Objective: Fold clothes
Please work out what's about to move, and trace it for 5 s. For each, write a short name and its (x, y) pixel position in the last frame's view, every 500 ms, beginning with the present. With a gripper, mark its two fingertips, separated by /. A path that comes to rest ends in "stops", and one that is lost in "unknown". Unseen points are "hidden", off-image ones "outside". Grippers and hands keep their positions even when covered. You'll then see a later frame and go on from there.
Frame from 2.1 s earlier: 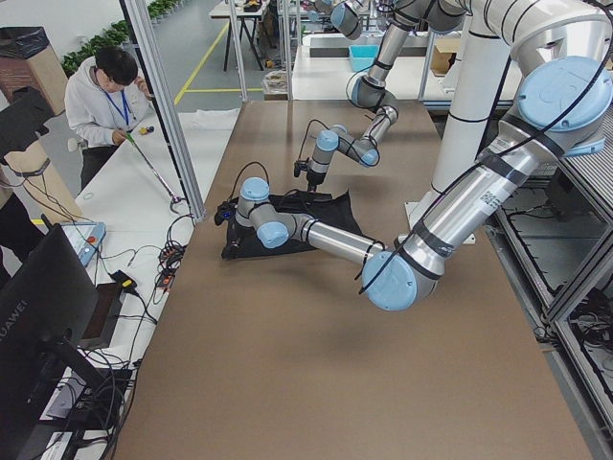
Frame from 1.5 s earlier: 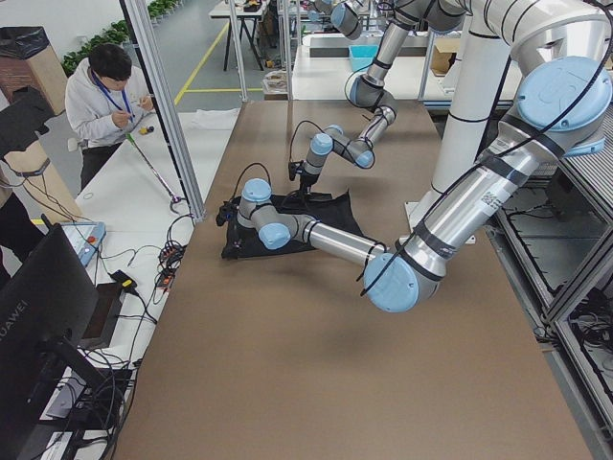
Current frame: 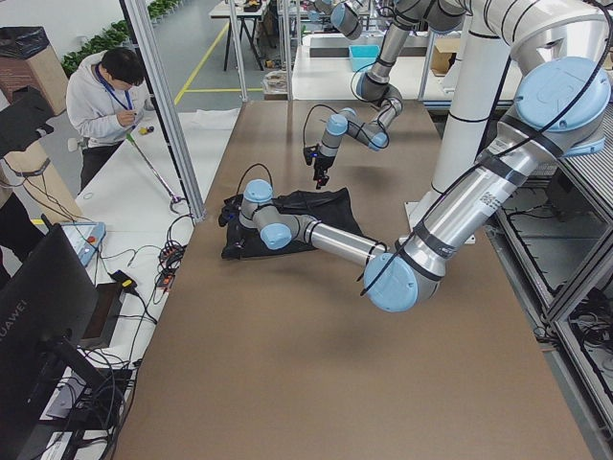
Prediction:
left gripper: (236, 260)/(239, 252) (236, 260)/(239, 254) (237, 260)/(239, 256) (238, 260)/(239, 257) (238, 260)/(239, 258) (238, 260)/(239, 258) (238, 260)/(239, 258) (238, 260)/(239, 258) (248, 252)/(249, 248) (260, 244)/(262, 236) (311, 248)/(311, 240)
right gripper: (317, 190)/(319, 186) (324, 195)/(326, 190) (330, 199)/(332, 195) (334, 202)/(336, 198) (334, 201)/(336, 199) (335, 196)/(337, 195) (337, 189)/(339, 188) (339, 182)/(341, 181) stops

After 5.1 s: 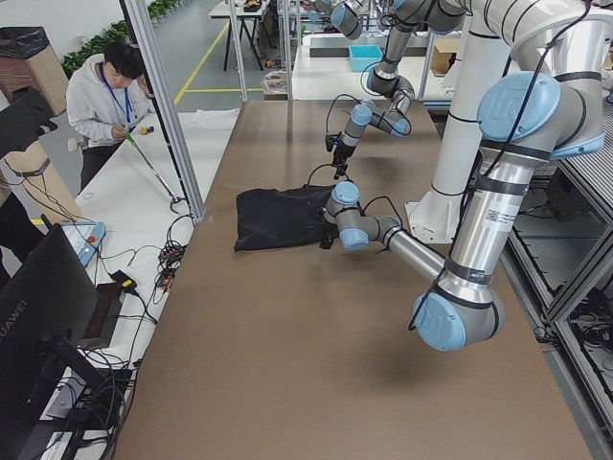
left gripper: (324, 249)/(324, 241) (350, 244)/(348, 236) (375, 238)/(370, 232) (378, 237)/(370, 230) (380, 237)/(371, 231) (380, 240)/(370, 234) (377, 238)/(369, 232) (374, 235)/(367, 230) stops

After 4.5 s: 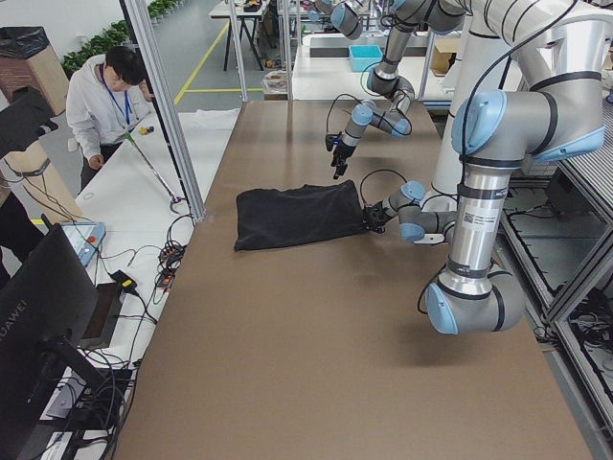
right gripper: (334, 180)/(338, 176) (335, 181)/(338, 177) (337, 185)/(340, 180) (340, 190)/(342, 186) (343, 195)/(341, 190) (345, 198)/(341, 193) (348, 197)/(344, 192) (351, 201)/(348, 196) stops

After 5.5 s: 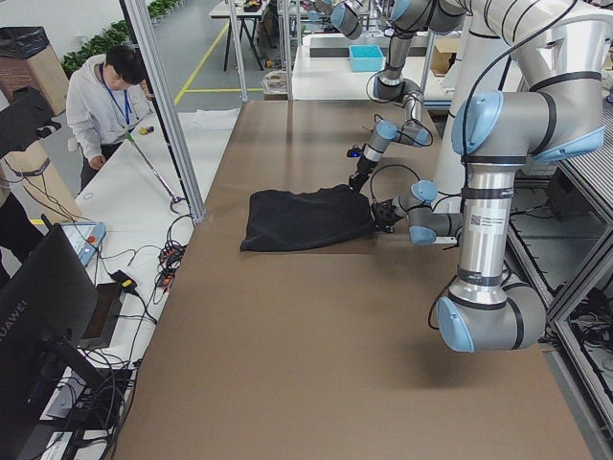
black garment: (308, 218) (312, 216) (316, 213) (316, 211) (312, 211) (308, 210) (304, 211) (300, 212) stops
left gripper: (375, 226)/(374, 224) (366, 216)/(365, 214) (356, 205)/(355, 203) (341, 199)/(340, 197) (316, 202)/(315, 200) (295, 205)/(294, 203) (287, 208)/(286, 204) (280, 212)/(277, 206) (271, 220)/(269, 213) (260, 260)/(260, 254) (248, 300)/(252, 295)
right gripper: (351, 191)/(350, 189) (351, 179)/(350, 177) (351, 168)/(350, 166) (345, 163)/(343, 161) (327, 167)/(325, 165) (311, 172)/(309, 170) (304, 177)/(301, 174) (296, 182)/(293, 178) (289, 183)/(287, 179) (287, 164)/(288, 161) (285, 146)/(289, 143)

